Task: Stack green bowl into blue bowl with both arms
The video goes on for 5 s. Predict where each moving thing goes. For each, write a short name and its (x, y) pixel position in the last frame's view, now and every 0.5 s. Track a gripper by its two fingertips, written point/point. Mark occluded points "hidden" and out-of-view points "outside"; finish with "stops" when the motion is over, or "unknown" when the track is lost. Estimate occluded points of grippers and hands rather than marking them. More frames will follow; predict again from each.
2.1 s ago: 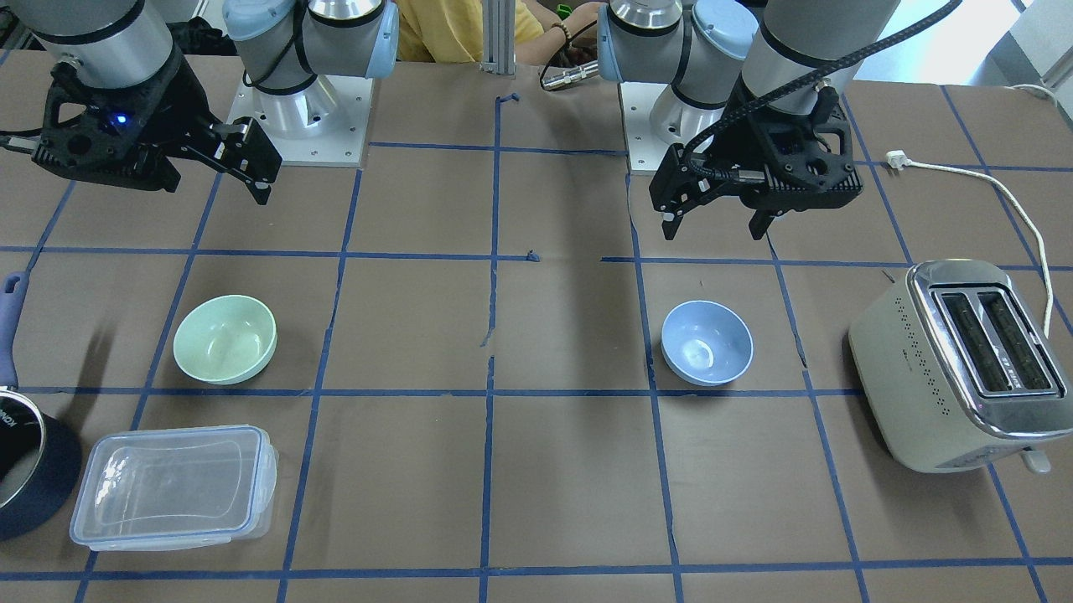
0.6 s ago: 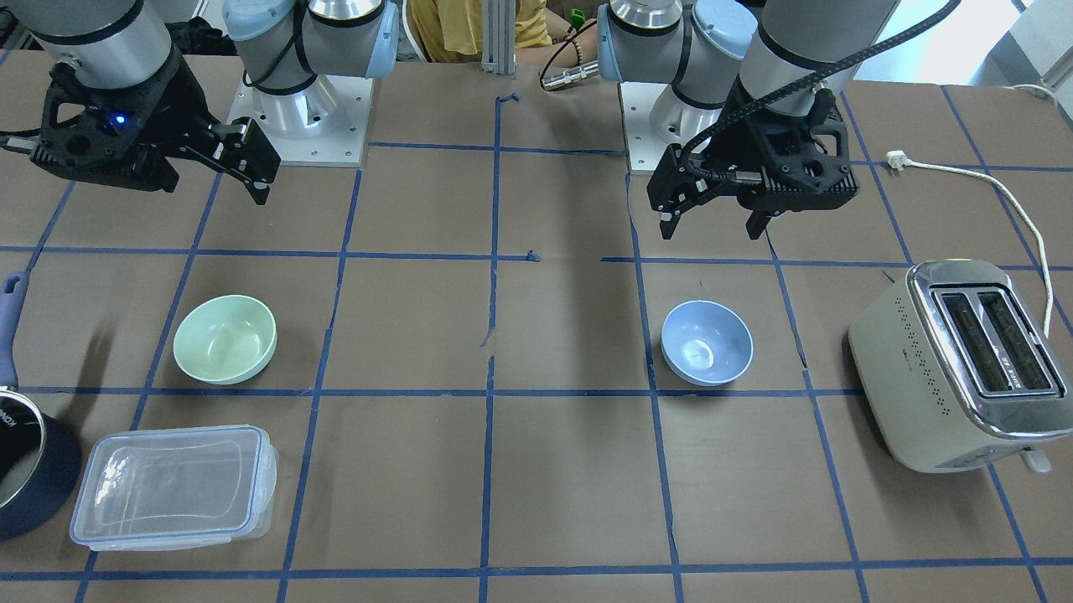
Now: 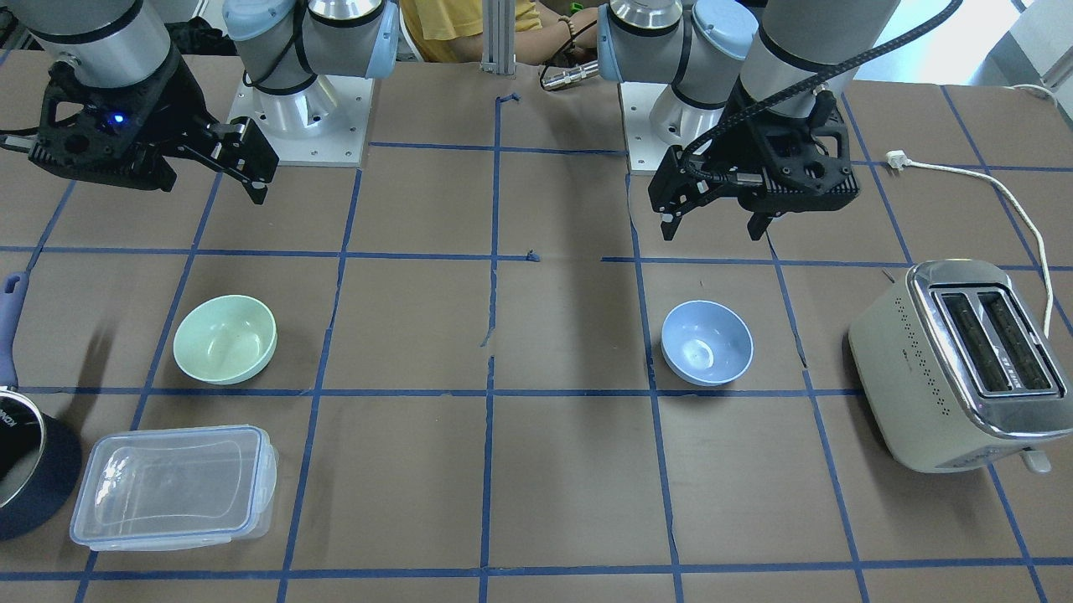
green bowl: (225, 338) (225, 338) (225, 338) (225, 338) (225, 338) (225, 338) (225, 338) (225, 338) (224, 338) (215, 330) (199, 320)
blue bowl: (706, 343) (706, 343) (706, 343) (706, 343) (706, 343) (706, 343) (706, 343) (675, 350) (631, 356) (543, 349) (490, 346)
robot's left gripper: (753, 230)/(673, 232) (755, 229)/(675, 230) (759, 231)/(679, 232) (790, 259)/(714, 258) (814, 315)/(748, 315) (792, 337)/(734, 340) (765, 344)/(730, 345) (727, 345)/(725, 345) (639, 346)/(637, 346) (551, 330)/(548, 330) (535, 330)/(533, 330)
robot's right gripper: (259, 197)/(175, 185) (259, 198)/(174, 186) (258, 200)/(173, 187) (251, 218)/(168, 204) (252, 255)/(173, 244) (282, 291)/(211, 294) (296, 304)/(230, 319) (295, 307)/(233, 322) (293, 308)/(236, 322) (273, 317)/(260, 320) (254, 308)/(250, 309)

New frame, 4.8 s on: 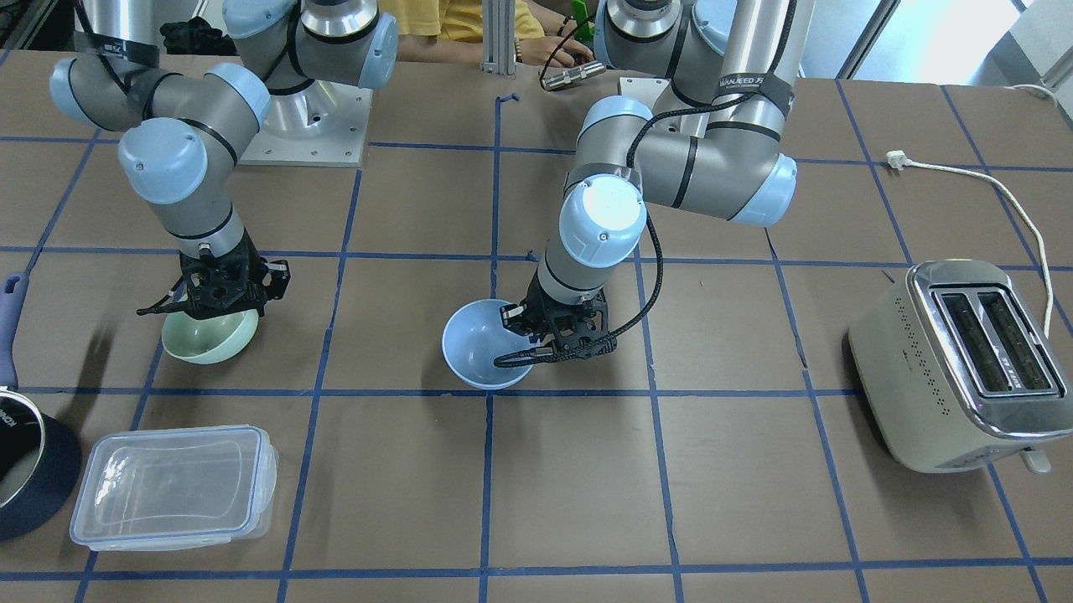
green bowl: (210, 325) (187, 314) (181, 305) (216, 299) (301, 298) (386, 297) (450, 303) (478, 322) (486, 333) (491, 340) (491, 340)
robot's left gripper: (537, 330)/(535, 331) (536, 329)/(532, 330) (575, 330)/(526, 337) (696, 303)/(626, 304) (769, 255)/(688, 256) (769, 247)/(688, 248) (775, 239)/(693, 240) stops
robot's right gripper: (262, 313)/(255, 314) (238, 300)/(234, 301) (221, 288)/(217, 289) (276, 288)/(272, 288) (371, 304)/(367, 302) (461, 320)/(458, 318) (493, 328)/(490, 326) (519, 349)/(516, 346) (526, 348)/(514, 339) (530, 357)/(479, 327) (455, 355)/(382, 337)

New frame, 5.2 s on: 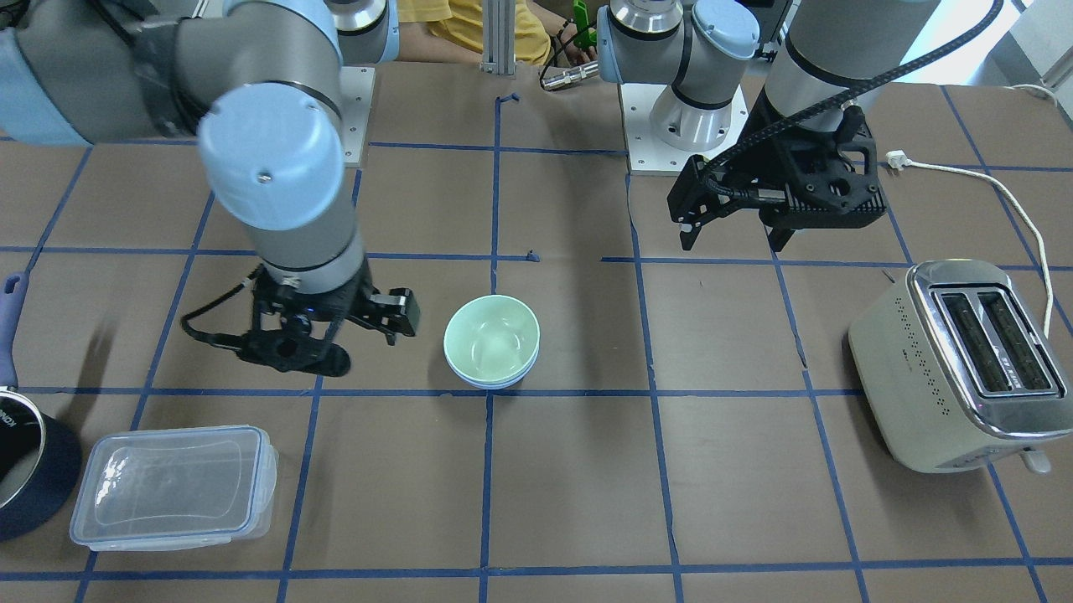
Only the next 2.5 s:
robot's right gripper: (395, 338)/(317, 324) (295, 283)/(217, 264) (288, 246)/(206, 235) (284, 224)/(201, 215) (285, 213)/(202, 206) (284, 211)/(200, 205)

